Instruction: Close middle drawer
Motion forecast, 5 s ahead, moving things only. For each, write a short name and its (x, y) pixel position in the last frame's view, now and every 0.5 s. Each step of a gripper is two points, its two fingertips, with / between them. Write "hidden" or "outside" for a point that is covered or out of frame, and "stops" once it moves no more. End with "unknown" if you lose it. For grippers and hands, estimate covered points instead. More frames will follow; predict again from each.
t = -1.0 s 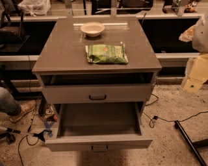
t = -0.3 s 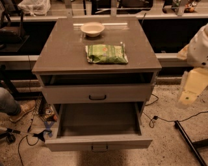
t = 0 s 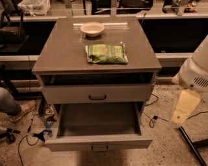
gray drawer with black handle: (99, 126) (99, 126) (99, 126) (99, 126) (99, 126) (99, 126) (99, 124) (99, 122) (99, 122) (99, 120) (99, 116)
robot gripper: (175, 127)/(170, 119) (160, 149)/(156, 143) (148, 160)/(144, 154) (140, 163)/(137, 157) (133, 160)/(131, 155) (133, 156)/(130, 152) (130, 152)/(128, 148) (127, 148)/(125, 145) (127, 148)/(125, 144) (126, 142)/(125, 138) (123, 134)/(122, 130)

